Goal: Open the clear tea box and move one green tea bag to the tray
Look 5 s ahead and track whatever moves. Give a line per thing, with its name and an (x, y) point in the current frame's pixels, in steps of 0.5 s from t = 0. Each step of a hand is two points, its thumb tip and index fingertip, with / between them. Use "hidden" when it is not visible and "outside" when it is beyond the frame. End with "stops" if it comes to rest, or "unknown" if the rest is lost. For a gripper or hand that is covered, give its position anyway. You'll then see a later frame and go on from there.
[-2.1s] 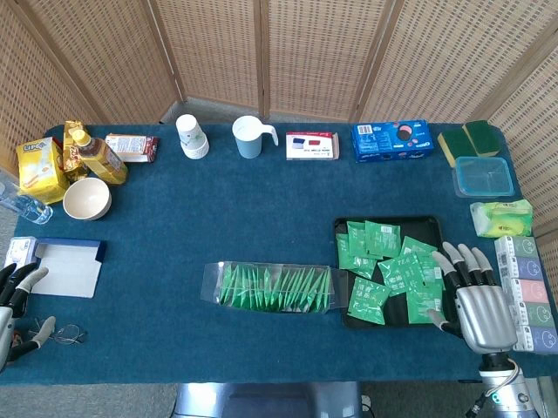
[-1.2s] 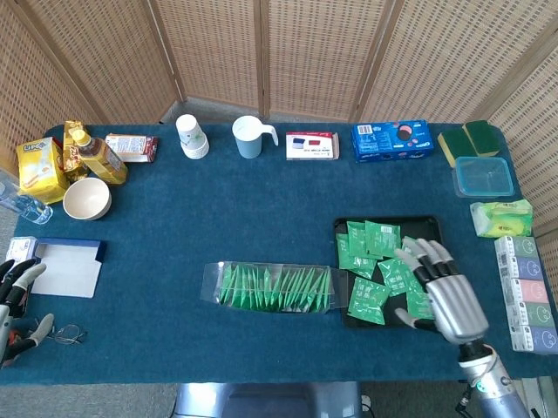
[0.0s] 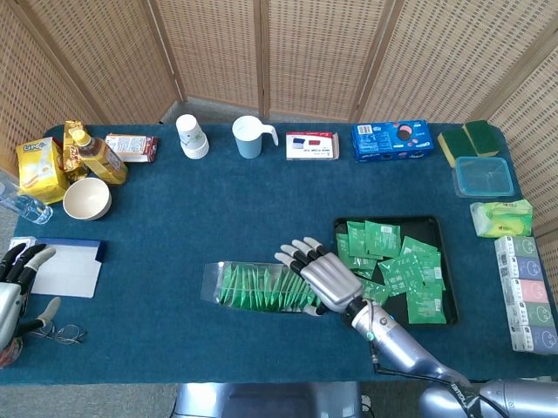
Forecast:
clear plastic tea box: (274, 286) (274, 286) (274, 284) (274, 282) (274, 280) (274, 274) (275, 270) stops
right robot hand: (306, 308)/(276, 255) (294, 301)/(266, 251) (295, 271)/(277, 239) (299, 254)/(289, 242) (299, 250)/(293, 246) (301, 241)/(291, 226) (303, 245)/(282, 208) (299, 272)/(275, 239) (296, 292)/(269, 268) (293, 299)/(265, 277) (290, 300)/(264, 279)

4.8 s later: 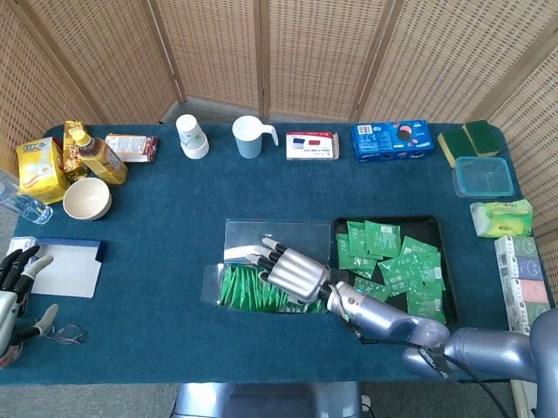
right robot hand: (289, 300)/(262, 279) (292, 300)/(267, 279) (292, 300)/(268, 279) (289, 301)/(264, 281) (283, 302)/(260, 288) (279, 299)/(257, 287) (279, 299)/(258, 286) (279, 300)/(257, 289) (276, 300)/(256, 289) (271, 297)/(255, 286) (274, 294)/(260, 281)

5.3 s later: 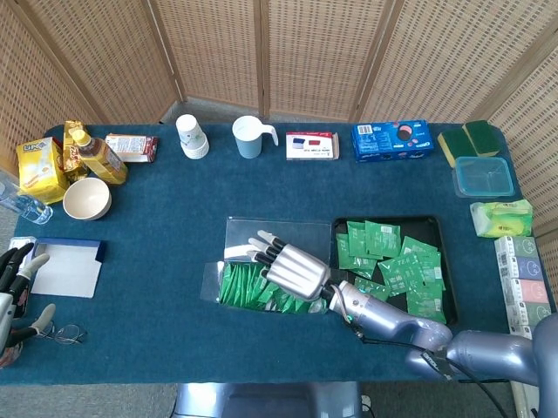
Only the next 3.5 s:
green tea bag: (270, 289) (286, 278) (311, 261) (355, 244) (387, 243) (390, 247) stops
left robot hand: (53, 305)/(48, 256) (55, 306)/(50, 255) (55, 306)/(50, 255) (55, 306)/(50, 256) (55, 306)/(50, 256) (51, 309)/(45, 259) (46, 318)/(38, 267) (44, 327)/(36, 276)
right robot hand: (276, 292)/(263, 278) (301, 281)/(283, 264) (331, 266)/(314, 246) (375, 251)/(362, 230) (408, 247)/(394, 215) (420, 247)/(406, 197) (438, 264)/(438, 210) (455, 285)/(464, 230)

